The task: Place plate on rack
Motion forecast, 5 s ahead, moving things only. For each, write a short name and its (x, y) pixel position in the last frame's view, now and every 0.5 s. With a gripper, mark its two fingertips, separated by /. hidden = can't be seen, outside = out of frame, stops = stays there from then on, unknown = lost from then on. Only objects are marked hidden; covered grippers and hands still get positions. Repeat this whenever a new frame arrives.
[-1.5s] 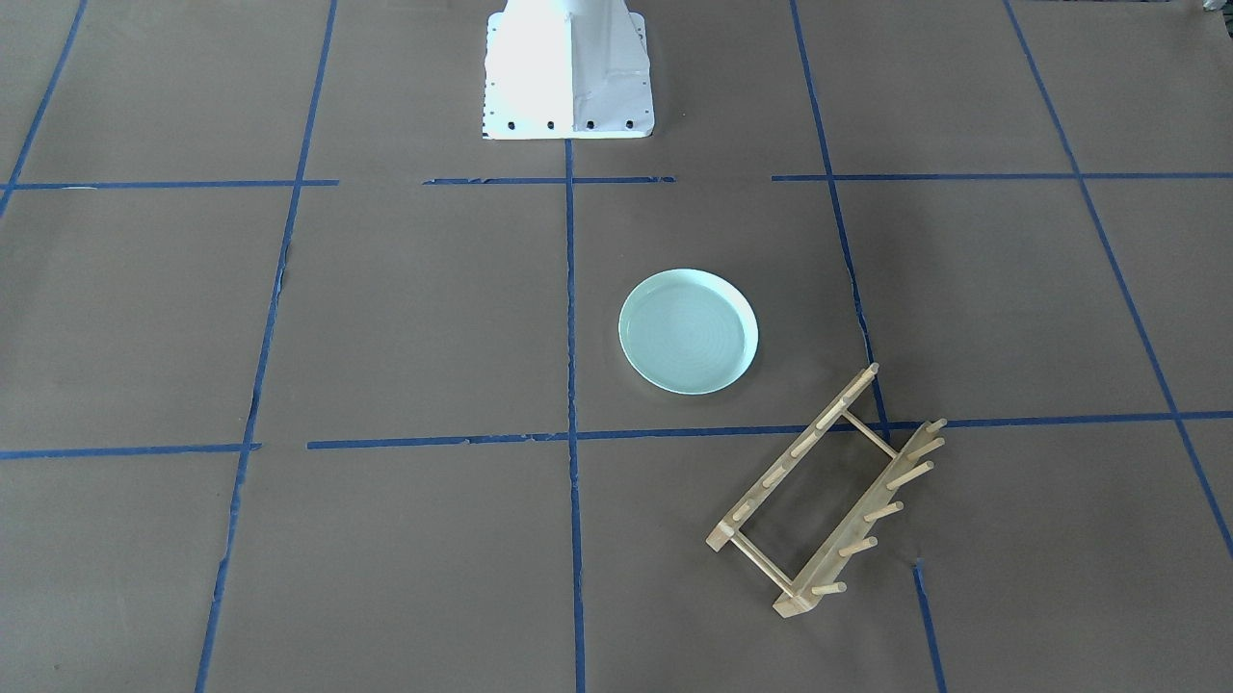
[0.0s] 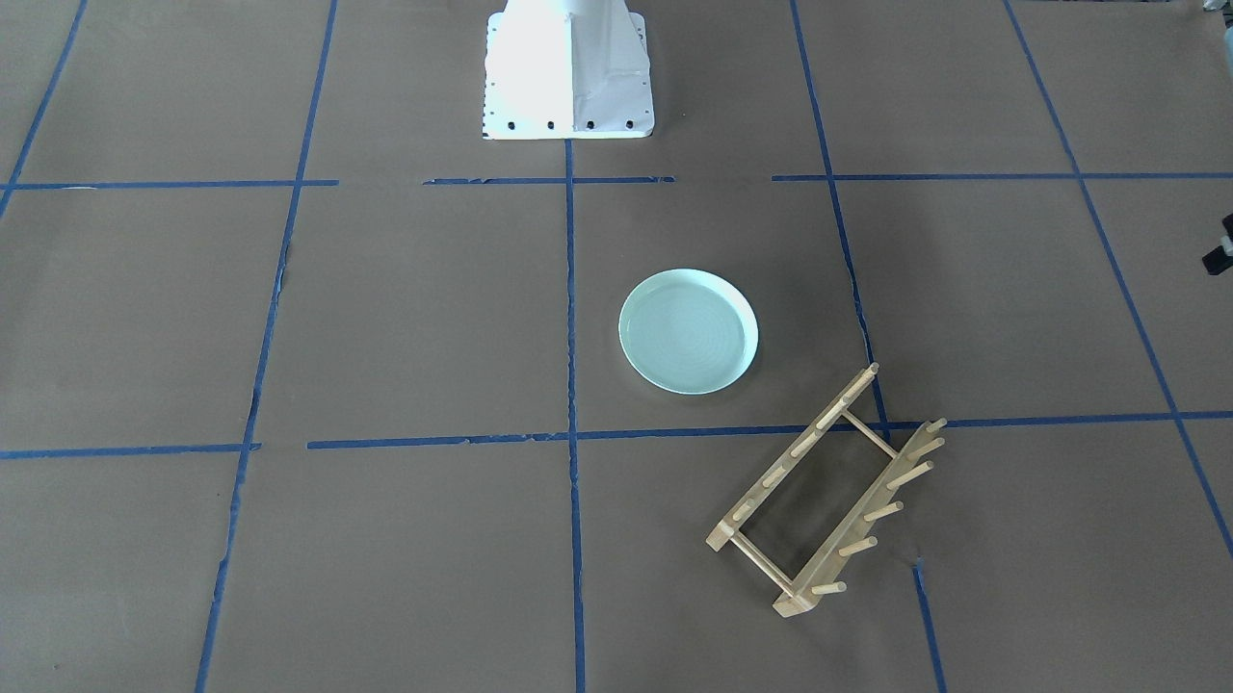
light green plate: (688, 331) (688, 331) (688, 331) (688, 331) (688, 331) (688, 331) (690, 328) (697, 319) (704, 310) (739, 343) (791, 404)
robot's left gripper: outside/(1211, 270) (985, 312)/(915, 310) (759, 320)/(689, 326) (681, 324)/(618, 331) (651, 318)/(596, 324) (640, 326)/(604, 330) (639, 325)/(608, 329) (628, 325)/(624, 325) (640, 310)/(637, 310) (645, 318)/(643, 319) (710, 349)/(708, 349)

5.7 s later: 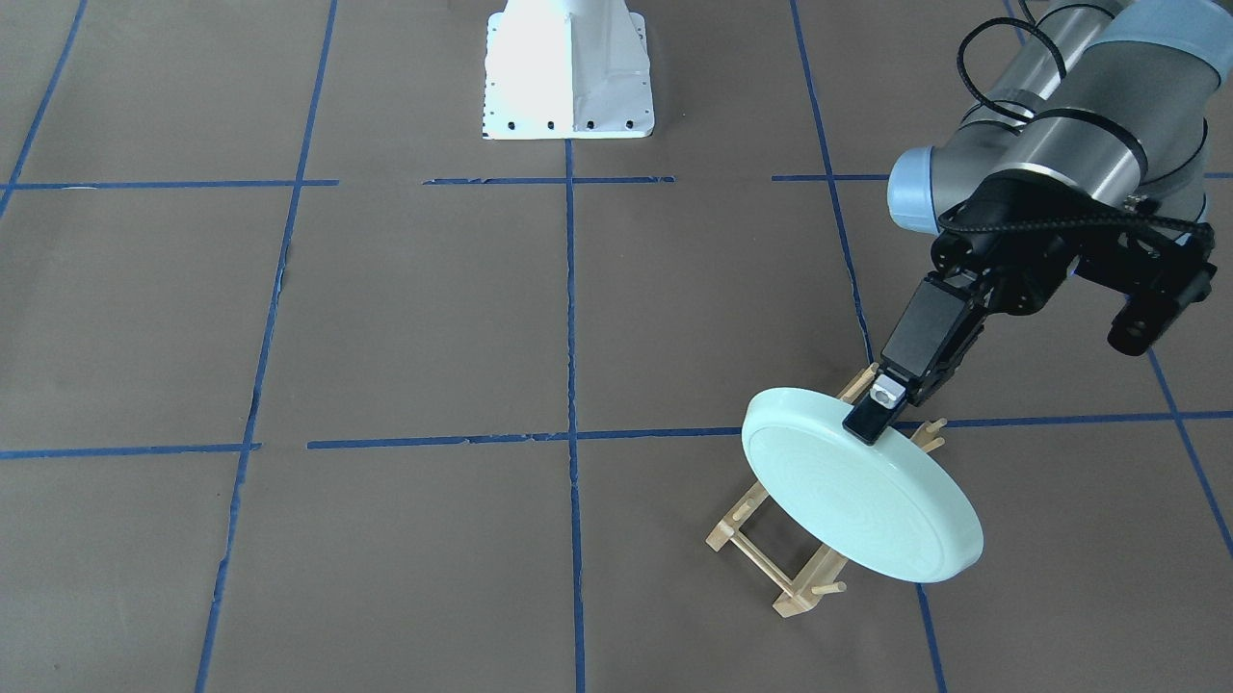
light green plate: (861, 485) (855, 492) (850, 498) (843, 504) (835, 510) (827, 515) (818, 523) stops
robot's left gripper: (856, 436)/(856, 435) (869, 459)/(868, 458) (840, 465)/(840, 465) (833, 474)/(833, 474) (820, 483)/(820, 483) (806, 485)/(805, 485) (798, 485)/(797, 485) (810, 486)/(794, 482) (914, 497)/(873, 488) (1111, 476)/(1036, 473) outside

